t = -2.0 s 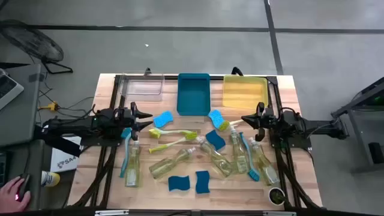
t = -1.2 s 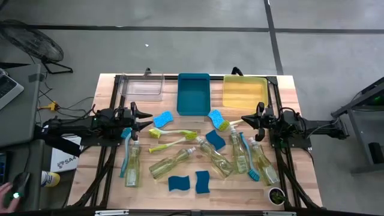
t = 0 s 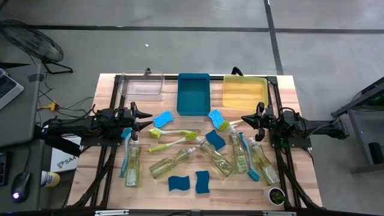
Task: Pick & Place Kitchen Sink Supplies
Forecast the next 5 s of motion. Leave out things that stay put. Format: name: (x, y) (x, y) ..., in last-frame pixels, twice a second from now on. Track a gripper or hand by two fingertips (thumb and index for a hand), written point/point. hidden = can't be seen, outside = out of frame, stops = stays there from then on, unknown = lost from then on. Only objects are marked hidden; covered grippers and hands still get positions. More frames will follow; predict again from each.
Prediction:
robot's right gripper: (241, 118)/(241, 118) (241, 118)/(241, 118) (241, 118)/(241, 118) (241, 118)/(241, 118) (242, 120)/(242, 119) (239, 117)/(239, 117) (236, 119)/(236, 118) (242, 126)/(242, 121) (241, 126)/(240, 119) (238, 127)/(238, 120) (234, 123)/(234, 118)

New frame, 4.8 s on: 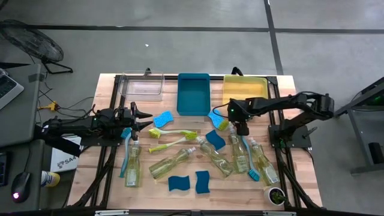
green and white dish brush: (238, 122) (238, 120) (237, 119) (240, 115) (245, 99) (239, 88) stops
hand on the left: outside outside outside outside outside (259, 215)/(271, 213) (256, 215)/(269, 212) (247, 214)/(262, 207) (244, 211)/(258, 201) (244, 207)/(255, 195) (246, 207)/(255, 195)
robot's right gripper: (235, 125)/(235, 119) (234, 122)/(234, 119) (233, 123)/(233, 120) (236, 119)/(236, 117) (240, 98)/(241, 96) (240, 85)/(241, 85) (240, 86)/(240, 86) (235, 91)/(238, 89) (231, 92)/(238, 88) (234, 92)/(238, 89) (236, 91)/(237, 90)

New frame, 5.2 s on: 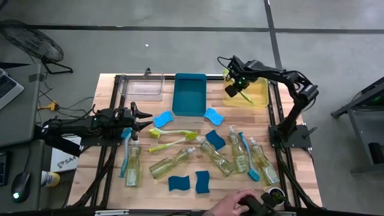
hand on the left: (248, 208)/(257, 196) (248, 208)/(256, 195) (248, 209)/(255, 195) (249, 211)/(256, 197) (249, 214)/(256, 206) (248, 215)/(255, 214) outside outside outside outside outside
robot's right gripper: (237, 90)/(238, 89) (245, 92)/(246, 91) (246, 94)/(247, 93) (245, 95)/(248, 92) (244, 98)/(250, 95) (245, 106)/(254, 101) (249, 118)/(258, 111) (255, 136)/(264, 129) (251, 147)/(261, 143) (247, 148)/(260, 142) (249, 152)/(264, 147)

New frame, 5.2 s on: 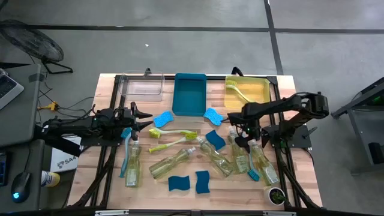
clear soap pump bottle: (265, 164) (265, 164) (265, 163) (265, 163) (265, 163) (265, 163) (265, 163) (262, 158) (258, 149) (253, 140) (248, 124)
robot's right gripper: (250, 153)/(264, 148) (251, 152)/(263, 146) (254, 153)/(264, 146) (254, 155)/(265, 149) (255, 154)/(266, 149) (256, 154)/(266, 149) (256, 154)/(265, 150) (253, 151)/(262, 147) (247, 142)/(256, 139) (247, 127)/(255, 124) (244, 114)/(250, 108)

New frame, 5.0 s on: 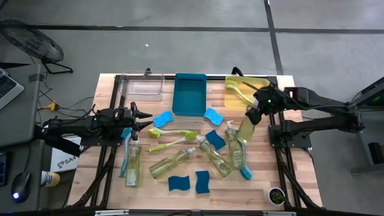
clear soap pump bottle: (248, 124) (232, 104) (208, 80) (197, 72) (186, 74) (183, 75) stops
hand on the left: outside outside outside (214, 214)/(219, 208) (211, 208)/(211, 199) (206, 204)/(207, 195) (205, 203)/(206, 195) (205, 202)/(206, 195) (205, 204)/(207, 196) (206, 205)/(207, 198) (207, 207)/(207, 199)
robot's right gripper: (244, 114)/(250, 108) (226, 97)/(232, 88) (203, 73)/(209, 64) (189, 66)/(195, 57) (181, 72)/(183, 62) (178, 74)/(180, 64) (178, 75)/(179, 65) (178, 75)/(180, 63) (177, 75)/(180, 63) (178, 70)/(183, 60) (175, 73)/(180, 64)

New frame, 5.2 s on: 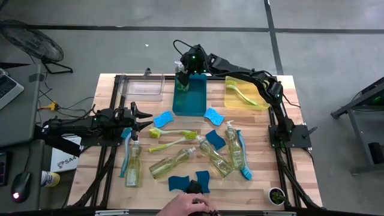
hand on the left: (207, 208)/(207, 200) (208, 211)/(207, 203) (210, 213)/(209, 205) (212, 215)/(218, 212) outside outside outside outside outside outside outside
robot's right gripper: (175, 73)/(181, 64) (174, 65)/(182, 57) (176, 70)/(185, 62) (189, 74)/(200, 66) (206, 89)/(216, 80) (221, 115)/(232, 107) (222, 124)/(235, 119) (223, 128)/(236, 124) (223, 130)/(237, 127) stops

